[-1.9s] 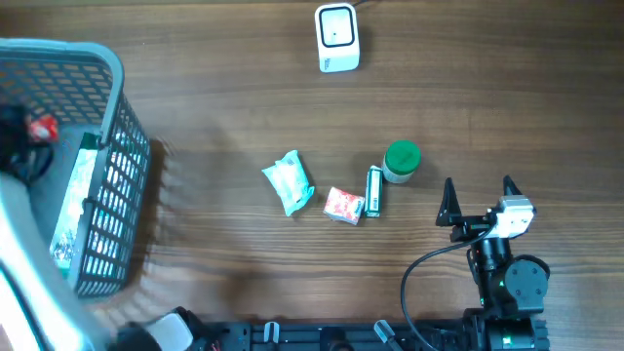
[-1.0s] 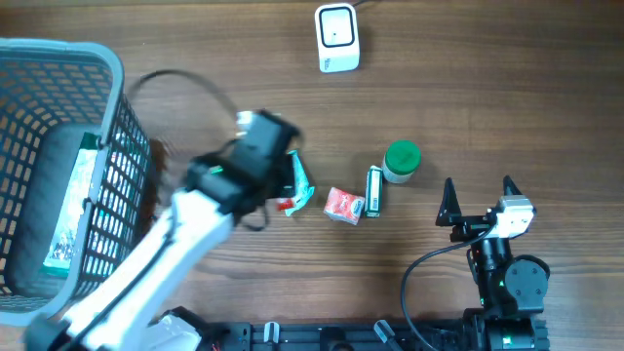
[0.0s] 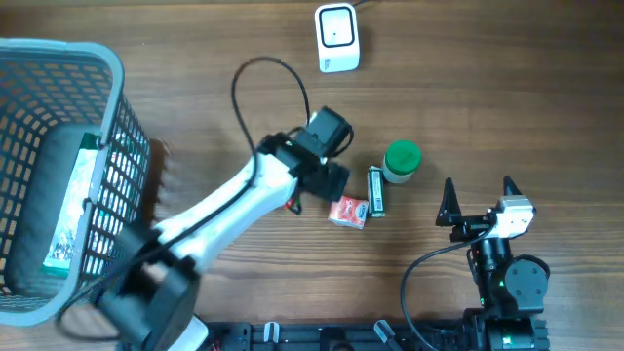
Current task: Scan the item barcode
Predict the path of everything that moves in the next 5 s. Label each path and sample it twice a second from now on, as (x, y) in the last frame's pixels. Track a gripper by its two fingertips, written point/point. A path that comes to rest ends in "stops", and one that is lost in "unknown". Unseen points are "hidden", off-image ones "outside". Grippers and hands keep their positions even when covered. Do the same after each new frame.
large green and white pouch: (74, 205) (74, 205) (74, 205) (74, 205) (73, 206) (80, 196) (129, 134) (216, 153) (247, 170) (278, 188) (284, 191)
robot's left gripper: (291, 168)/(334, 186) (154, 90)/(212, 61) (49, 177)/(15, 123) (85, 202)/(59, 162) (110, 217)/(86, 187) (91, 201)/(91, 201) (22, 145)/(22, 145) (285, 161)/(285, 161) (310, 188)/(310, 188) (256, 150)/(308, 151) (113, 0)/outside

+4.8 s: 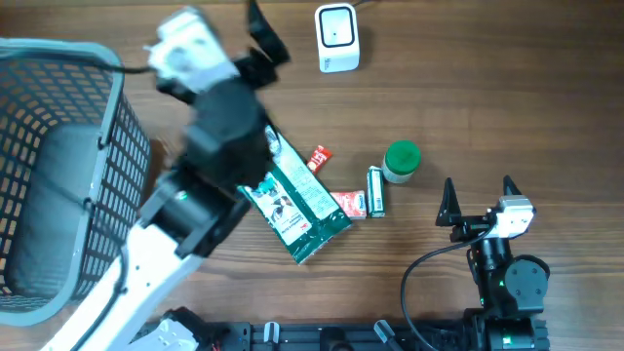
robot's left gripper: (170, 28)/outside (112, 17)/(202, 18) outside/(61, 108) outside/(80, 348) outside outside (64, 216)/(156, 223) (159, 172)/(218, 182) (177, 186)/(229, 194) (181, 193)/(232, 200) (181, 193)/(232, 200)
robot's right gripper: (449, 179)/(503, 177) (449, 179)/(503, 177) (449, 179)/(503, 177) (447, 179)/(497, 178) (401, 208)/(414, 204) (393, 220)/(401, 216) (424, 193)/(461, 200) (418, 148)/(465, 164) (387, 150)/(433, 164) (387, 156)/(417, 165) (393, 174)/(435, 154)

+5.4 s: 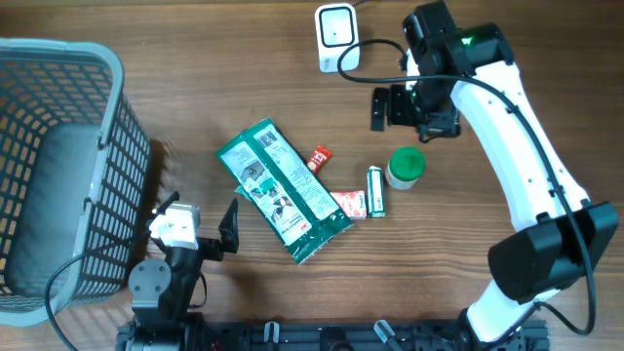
white jar with green lid: (405, 168) (404, 167) (403, 167) (403, 162) (425, 155) hidden hidden (429, 153) (425, 155) (425, 166) (425, 166)
robot's right gripper: (371, 125)/(421, 131) (399, 128)/(415, 172) (397, 147)/(414, 182) (389, 157)/(419, 160) (415, 160)/(449, 136) (407, 113)/(445, 149) (423, 132)/(421, 182) (432, 128)/(428, 170) (415, 148)/(435, 168) (405, 167)/(447, 175) (404, 164)/(448, 178)

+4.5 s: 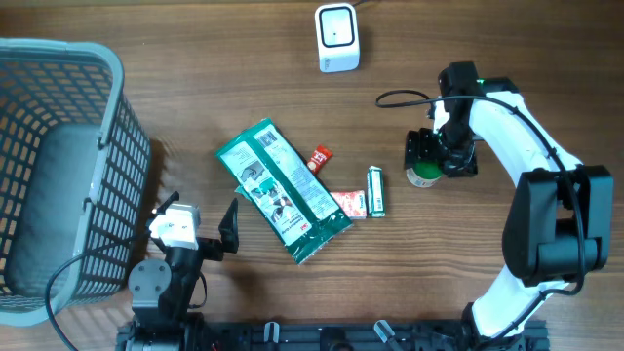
white jar with green lid: (425, 166) (425, 166) (425, 166) (420, 170) (408, 184) (378, 207) (343, 196) hidden hidden (347, 21) hidden
robot's right gripper: (405, 167)/(447, 175) (404, 164)/(448, 178) (405, 168)/(446, 181) (406, 176)/(434, 186) (380, 185)/(407, 198) (357, 207)/(383, 220) (318, 206)/(345, 215) (324, 44)/(356, 47) (324, 10)/(355, 11) (336, 6)/(367, 8) (390, 26)/(422, 30)

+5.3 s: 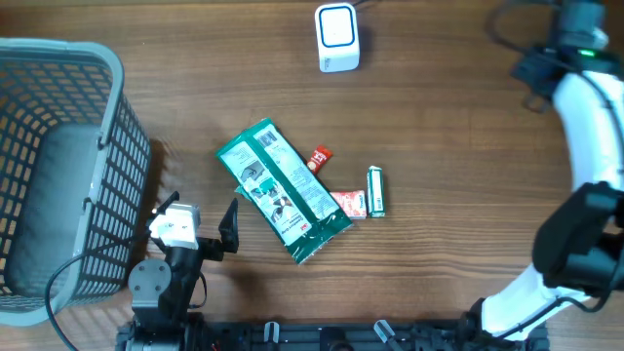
slim green and white box: (375, 191) (375, 191) (375, 191) (375, 191) (376, 191) (379, 177) (389, 124) (392, 130) (386, 146) stops
robot's right gripper: (533, 71)/(562, 91) (613, 162)/outside (571, 96)/(580, 145) (384, 140)/(428, 148) (362, 176)/(398, 180) (379, 173)/(382, 175) (396, 97)/(398, 100) (405, 122)/(418, 135) (402, 161)/(410, 170) (383, 154)/(423, 163) (376, 147)/(404, 146)

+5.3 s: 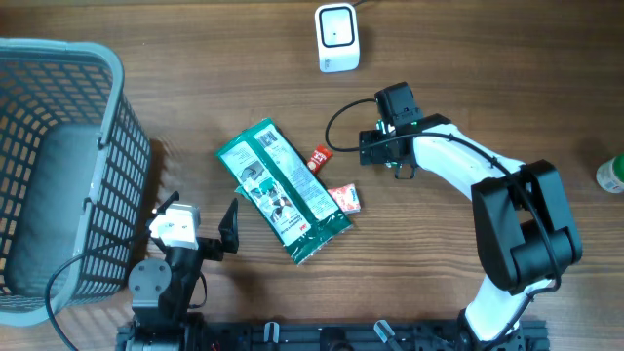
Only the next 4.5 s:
slim green and white box: (387, 144) (389, 145) hidden hidden hidden hidden (588, 131) stops
large green and white pouch: (284, 191) (284, 191) (284, 191) (284, 191) (284, 191) (284, 191) (284, 191) (284, 191) (281, 192) (271, 196)
robot's right gripper: (368, 153)/(409, 149) (386, 152)/(395, 152) (376, 123)/(384, 122) (374, 31)/(381, 26) (359, 33)/(365, 29) (410, 61)/(416, 59) (577, 112)/(599, 121) (419, 66)/(454, 77) (280, 176)/(309, 174) (266, 188)/(289, 188)

